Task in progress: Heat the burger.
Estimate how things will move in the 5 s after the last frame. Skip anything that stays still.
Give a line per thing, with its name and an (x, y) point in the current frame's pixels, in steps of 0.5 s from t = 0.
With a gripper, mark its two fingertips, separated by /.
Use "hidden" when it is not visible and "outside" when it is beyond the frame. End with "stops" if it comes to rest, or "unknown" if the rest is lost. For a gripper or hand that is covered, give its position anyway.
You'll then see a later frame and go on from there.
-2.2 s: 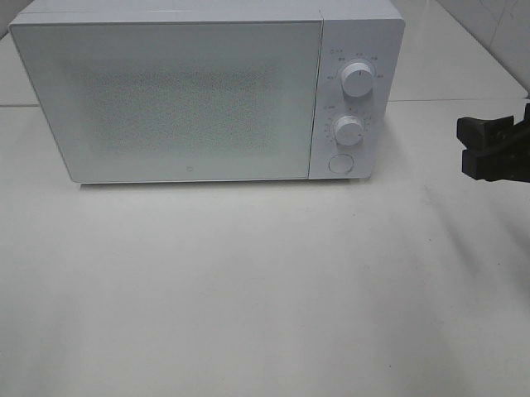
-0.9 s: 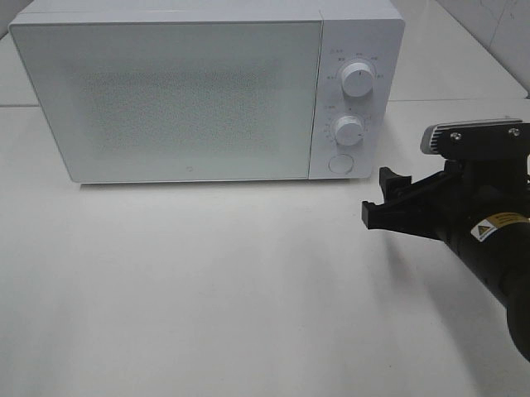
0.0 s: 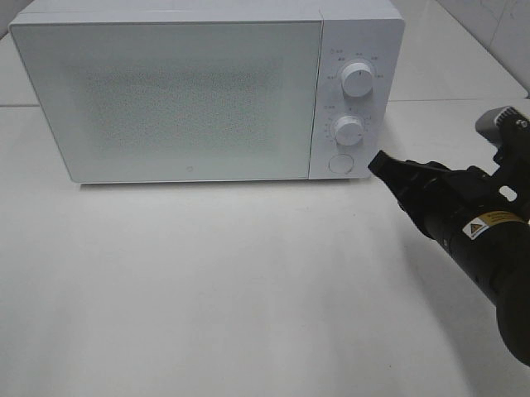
white microwave door: (176, 101) (176, 101) (176, 101) (176, 101) (176, 101) (176, 101) (176, 101) (176, 101) (167, 121) (138, 157) (80, 195)
right gripper: (393, 174)/(397, 177) (402, 176)/(402, 184) (369, 178)/(369, 185) (346, 173)/(346, 180) (338, 164)/(338, 171) (335, 162)/(335, 168) (336, 159)/(336, 166) (336, 158)/(336, 164) stops

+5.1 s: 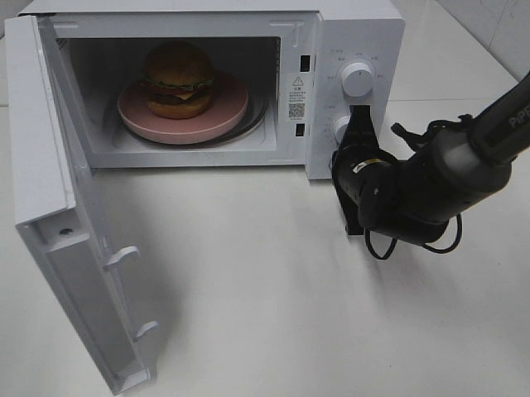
white microwave door: (68, 203) (55, 208) stops
right gripper: (337, 154)/(337, 160) (343, 173)/(344, 179) (336, 198)/(338, 204) (352, 209)/(355, 215) (367, 219)/(372, 225) (364, 217)/(373, 219) (349, 208)/(364, 202) (303, 172)/(321, 174) (266, 167)/(281, 170) (229, 161)/(241, 166) (211, 156)/(218, 168)

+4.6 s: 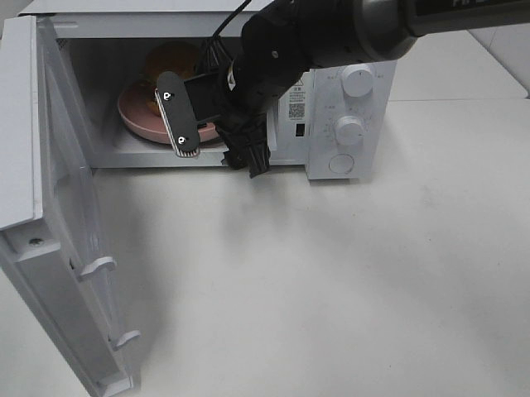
pink plate: (183, 108) (183, 108) (183, 108) (183, 108) (183, 108) (184, 109) (193, 116) (201, 123) (205, 128) (219, 137) (245, 158)
burger: (178, 80) (178, 80) (178, 80) (178, 80) (178, 80) (179, 82) (187, 88) (195, 90) (197, 95) (208, 103) (232, 118)
right gripper: (224, 160)/(235, 165) (209, 155)/(216, 167) (198, 143)/(204, 162) (194, 131)/(198, 158) (190, 127)/(190, 151) (189, 133)/(189, 146) (201, 139)/(201, 151) (215, 145)/(215, 157) (227, 152)/(227, 163) (248, 164)/(248, 175) (278, 187)/(278, 199)

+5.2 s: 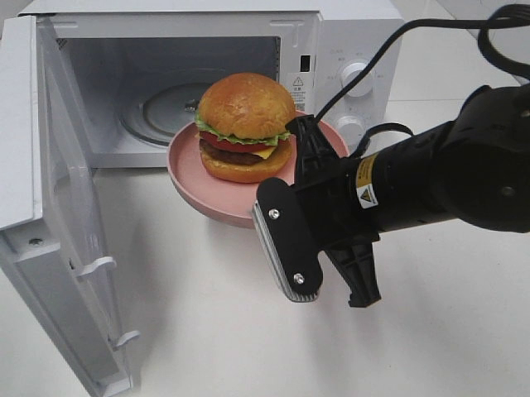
pink plate: (258, 170) (308, 194) (358, 205) (418, 197) (486, 181) (528, 170) hidden hidden hidden hidden (528, 283)
burger: (245, 127) (291, 149) (343, 155) (410, 150) (485, 143) hidden hidden hidden hidden hidden hidden
right gripper: (291, 201)/(291, 213) (336, 239)/(339, 250) (385, 259)/(390, 275) (440, 249)/(444, 267) (496, 228)/(498, 243) (528, 207)/(528, 219) (528, 222)/(528, 235) (528, 234)/(528, 246) (528, 247)/(528, 261) (528, 261)/(528, 277) (528, 274)/(528, 293)

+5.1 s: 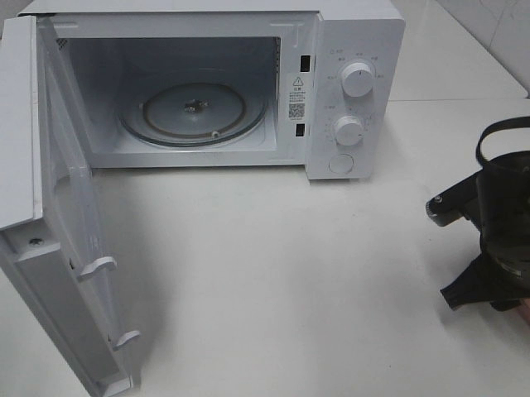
right gripper: (528, 277)/(528, 296) (527, 260)/(503, 287) (528, 266)/(522, 292) outside outside outside outside outside outside outside outside

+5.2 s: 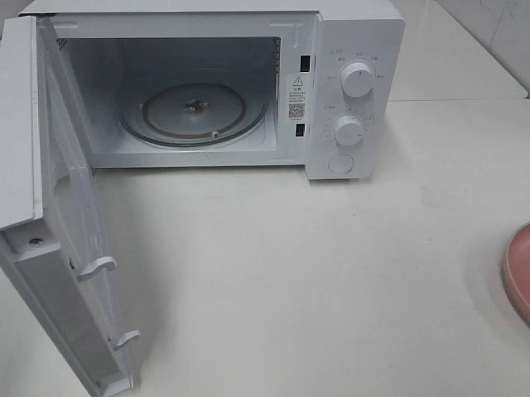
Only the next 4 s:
white microwave door: (55, 208) (55, 208) (55, 208) (55, 208) (67, 202) (128, 170) (162, 133) (173, 111) (174, 104)
left gripper: outside outside outside outside outside (65, 147)/(70, 155) (119, 152)/(124, 159) (171, 127)/(176, 132) (205, 94)/(211, 99)

